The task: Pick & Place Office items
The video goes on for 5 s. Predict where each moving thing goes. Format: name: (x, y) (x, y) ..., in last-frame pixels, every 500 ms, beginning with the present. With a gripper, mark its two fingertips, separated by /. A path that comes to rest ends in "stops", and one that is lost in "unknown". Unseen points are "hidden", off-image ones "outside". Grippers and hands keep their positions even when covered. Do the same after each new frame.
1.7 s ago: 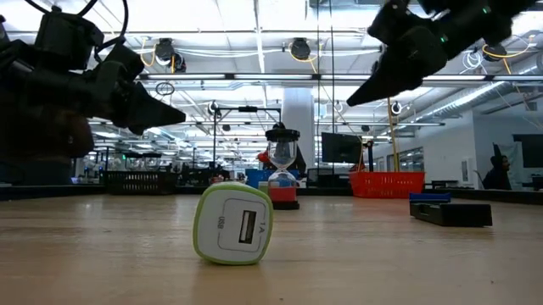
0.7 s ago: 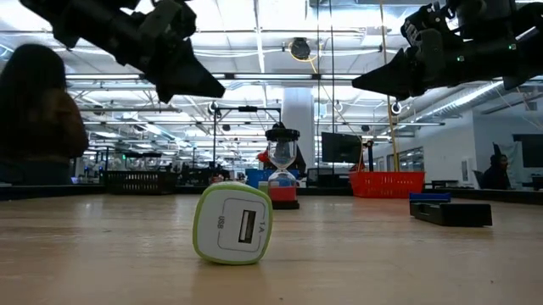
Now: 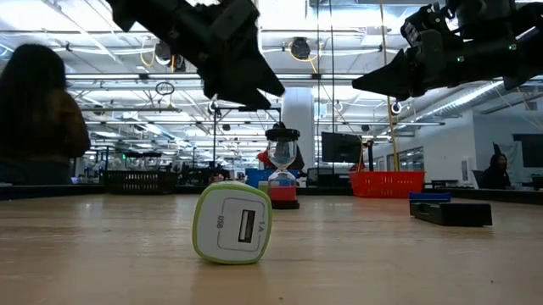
hourglass with red sand: (283, 169) (284, 167) (285, 165) (271, 145) (217, 135) (165, 161) (158, 168) stops
robot's left gripper: (269, 106)/(281, 93) (280, 140)/(297, 135) (291, 153)/(300, 151) (280, 146)/(288, 147) (226, 110)/(234, 108) (163, 159)/(172, 157) (161, 162)/(172, 159) (169, 151)/(182, 147) (172, 143)/(186, 138) (172, 143)/(186, 138) (171, 160)/(186, 159)

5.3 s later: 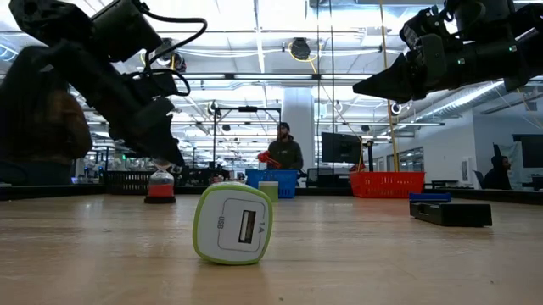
hourglass with red sand: (161, 170) (149, 141) (142, 125) (150, 144) (156, 158) (160, 158) (150, 157) (152, 150) (149, 153) (148, 156) (148, 167)
robot's left gripper: (172, 163)/(184, 163) (166, 130)/(174, 129) (139, 121)/(151, 122) (151, 137)/(163, 139) (157, 151)/(169, 152) (161, 154)/(173, 156) (151, 150)/(163, 151) (153, 141)/(166, 142) (144, 145)/(157, 144) (147, 150)/(160, 150) (148, 158)/(161, 158)

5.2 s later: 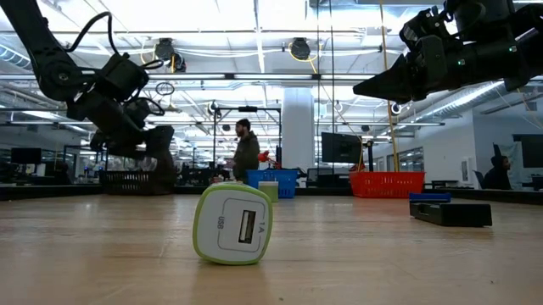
robot's left gripper: (146, 158)/(164, 158) (141, 147)/(162, 148) (138, 139)/(155, 138) (151, 160)/(152, 161) (155, 160)/(155, 160) (152, 166)/(152, 166) (149, 173)/(149, 174) (155, 183)/(155, 183) (161, 179)/(161, 179) (188, 156)/(189, 155) (195, 133)/(195, 133)

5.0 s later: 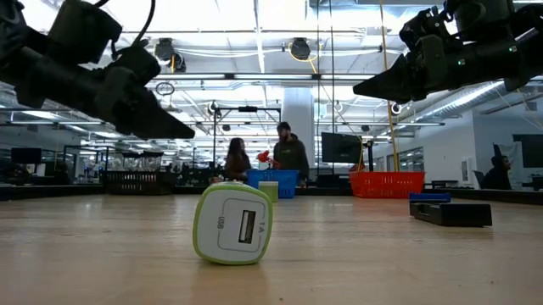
purple USB charger: hidden hidden hidden hidden hidden hidden hidden hidden hidden (246, 183) (260, 191)
robot's left gripper: (195, 133)/(195, 133) (192, 109)/(191, 108) (158, 96)/(156, 95) (44, 76)/(29, 69) outside outside outside outside (110, 166)/(101, 171) (245, 162)/(245, 162) (266, 190)/(267, 192)

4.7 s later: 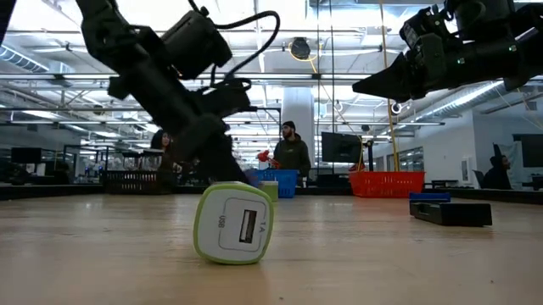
purple USB charger: (246, 183) (270, 196) stops
robot's left gripper: (251, 189)/(251, 191) (267, 189)/(269, 189) (253, 133)/(251, 132) (225, 129)/(225, 129) (199, 130)/(198, 130) stops
robot's right gripper: (352, 87)/(352, 87) (352, 87)/(352, 88) (353, 89)/(353, 89) (352, 88)/(352, 88) (353, 89)/(353, 89) (354, 90)/(354, 90) (343, 121)/(343, 121) (329, 125)/(329, 125) (324, 114)/(325, 114) (323, 107)/(324, 107) (302, 119)/(302, 120)

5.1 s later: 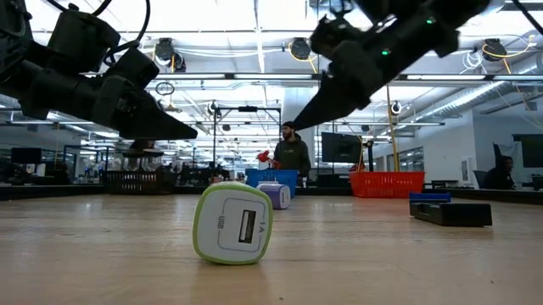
purple USB charger: (273, 196) (273, 196) (273, 196) (281, 196) (285, 193) (287, 195) (299, 180) (330, 144) (364, 125) (374, 154) (377, 166)
robot's right gripper: (292, 127)/(293, 127) (275, 153)/(280, 154) (276, 174)/(282, 173) (268, 193)/(274, 190) (272, 191)/(276, 189) (276, 195)/(280, 191) (278, 196)/(280, 194) (320, 133)/(323, 131) (360, 127)/(365, 126) (371, 152)/(376, 151) (371, 166)/(377, 165)

